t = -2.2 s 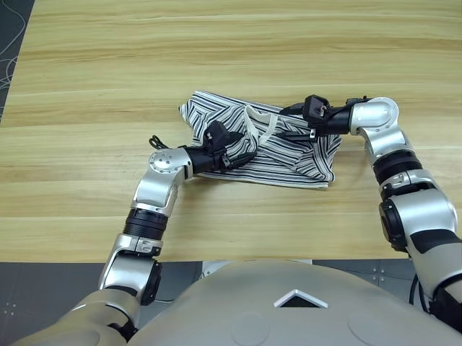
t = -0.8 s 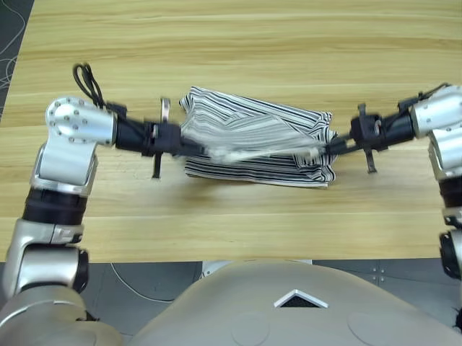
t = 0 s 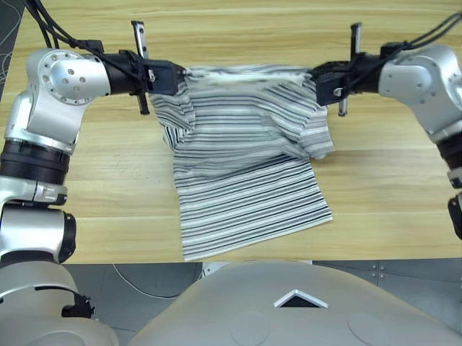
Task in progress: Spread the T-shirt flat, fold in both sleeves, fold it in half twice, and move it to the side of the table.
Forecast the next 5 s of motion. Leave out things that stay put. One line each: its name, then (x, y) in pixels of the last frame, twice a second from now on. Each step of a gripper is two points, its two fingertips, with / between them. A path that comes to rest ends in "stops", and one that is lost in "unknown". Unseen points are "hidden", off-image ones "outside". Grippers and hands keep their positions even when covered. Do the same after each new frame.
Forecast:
black and white striped T-shirt: (245, 151) (239, 150) (237, 138) (235, 138) (232, 138) stops
left gripper: (188, 71)/(188, 74) (168, 56)/(171, 58) (187, 43)/(191, 48) (265, 116)/(264, 127) (264, 137)/(262, 147) (263, 139)/(260, 149) (266, 132)/(263, 143) (205, 110)/(209, 124) (143, 88)/(154, 104) (151, 88)/(157, 99) (156, 80)/(161, 89)
right gripper: (308, 71)/(308, 75) (277, 71)/(273, 75) (287, 46)/(281, 55) (288, 63)/(283, 78) (313, 81)/(310, 89) (313, 74)/(309, 86) (314, 34)/(306, 55) (329, 16)/(319, 37) (338, 10)/(327, 31) stops

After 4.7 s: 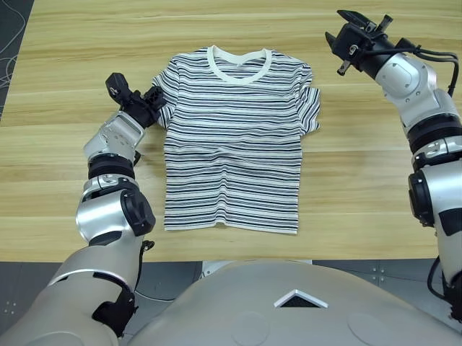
left gripper: (158, 88)/(163, 97) (154, 75)/(160, 83) (182, 73)/(187, 82) (209, 83)/(212, 90) (244, 91)/(252, 97) (227, 69)/(236, 75) (219, 63)/(229, 69) (216, 63)/(227, 68) (214, 62)/(224, 67) (215, 61)/(225, 66) (219, 62)/(230, 68)
right gripper: (337, 11)/(326, 32) (336, 13)/(324, 34) (333, 16)/(322, 37) (329, 18)/(318, 38) (330, 28)/(317, 46) (326, 65)/(314, 74) (320, 80)/(310, 86) (314, 88)/(307, 93) (308, 96)/(303, 100) (319, 86)/(314, 89) (295, 76)/(289, 81)

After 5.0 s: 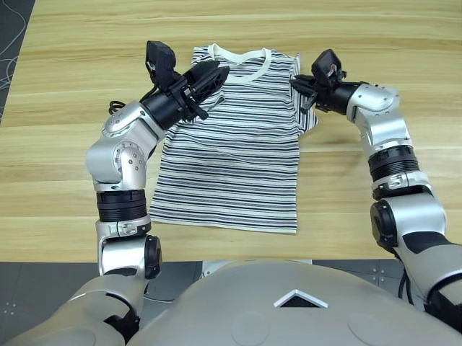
left gripper: (219, 62)/(230, 68) (223, 61)/(232, 66) (223, 60)/(233, 66) (221, 59)/(232, 64) (220, 57)/(230, 62) (205, 82)/(212, 87) (183, 125)/(183, 130) (161, 168)/(154, 174) (160, 188)/(151, 194) (172, 194)/(165, 198) (179, 196)/(174, 200)
right gripper: (295, 76)/(289, 81) (256, 92)/(252, 97) (233, 90)/(230, 97) (248, 98)/(244, 106) (271, 108)/(267, 116) (285, 132)/(283, 141) (292, 165)/(293, 174) (299, 197)/(303, 208) (296, 211)/(301, 220) (287, 213)/(293, 219) (281, 213)/(287, 217)

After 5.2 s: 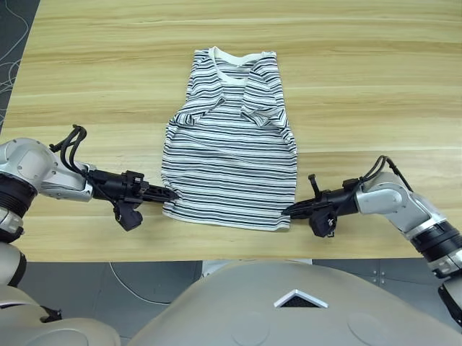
black and white striped T-shirt: (231, 146) (240, 135) (251, 136) (252, 127) (251, 115) (250, 115) (250, 111) (250, 111) (250, 111) (260, 127) (256, 117)
left gripper: (179, 196)/(174, 199) (204, 159)/(200, 163) (202, 160)/(198, 165) (195, 115)/(191, 123) (184, 70)/(181, 78) (188, 97)/(186, 101) (192, 82)/(195, 86) (167, 53)/(183, 58) (217, 90)/(230, 103) (231, 114)/(231, 134) (266, 53)/(269, 74)
right gripper: (281, 213)/(287, 216) (293, 204)/(298, 208) (326, 178)/(329, 185) (323, 137)/(324, 144) (320, 83)/(318, 90) (306, 79)/(302, 84) (308, 87)/(302, 95) (326, 54)/(308, 68) (295, 91)/(284, 112) (300, 81)/(295, 107) (269, 61)/(271, 85)

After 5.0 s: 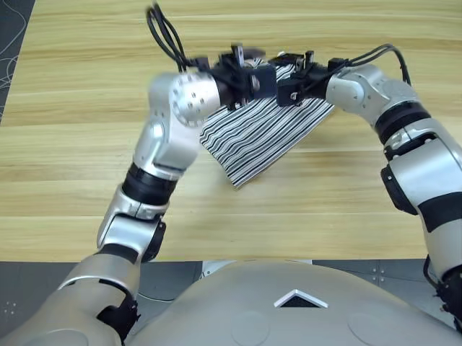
black and white striped T-shirt: (256, 117) (256, 117) (257, 116) (262, 134) (268, 156) (268, 156) (268, 156) (268, 156) (268, 156) (268, 156) (263, 157)
left gripper: (266, 53)/(269, 74) (240, 71)/(248, 89) (233, 83)/(243, 103) (240, 108)/(245, 127) (250, 136)/(249, 155) (221, 96)/(227, 125) (199, 121)/(197, 145) (209, 158)/(199, 174) (230, 163)/(220, 178) (237, 170)/(229, 179) (234, 183)/(228, 187)
right gripper: (269, 61)/(271, 85) (282, 72)/(279, 99) (283, 94)/(282, 118) (287, 110)/(288, 133) (292, 125)/(295, 146) (308, 127)/(309, 152) (316, 161)/(319, 184) (304, 178)/(312, 196) (289, 177)/(297, 192) (283, 184)/(291, 191) (283, 183)/(291, 187)

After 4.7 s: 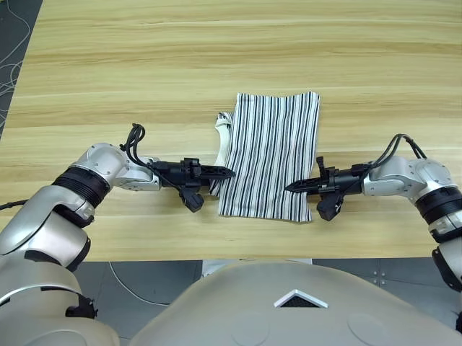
black and white striped T-shirt: (268, 156) (260, 157) (273, 181) (274, 176) (274, 174) (274, 174) (273, 174) (272, 174) (271, 172) (271, 166) (271, 160)
left gripper: (235, 174)/(229, 179) (234, 190)/(227, 192) (233, 210)/(228, 216) (232, 188)/(230, 197) (235, 192)/(230, 209) (239, 205)/(230, 232) (250, 213)/(239, 241) (264, 214)/(251, 239) (267, 204)/(254, 228) (262, 192)/(252, 209) (258, 179)/(250, 191)
right gripper: (284, 189)/(292, 192) (282, 180)/(290, 183) (301, 198)/(309, 202) (301, 177)/(309, 183) (299, 170)/(307, 178) (298, 171)/(306, 178) (296, 171)/(304, 178) stops

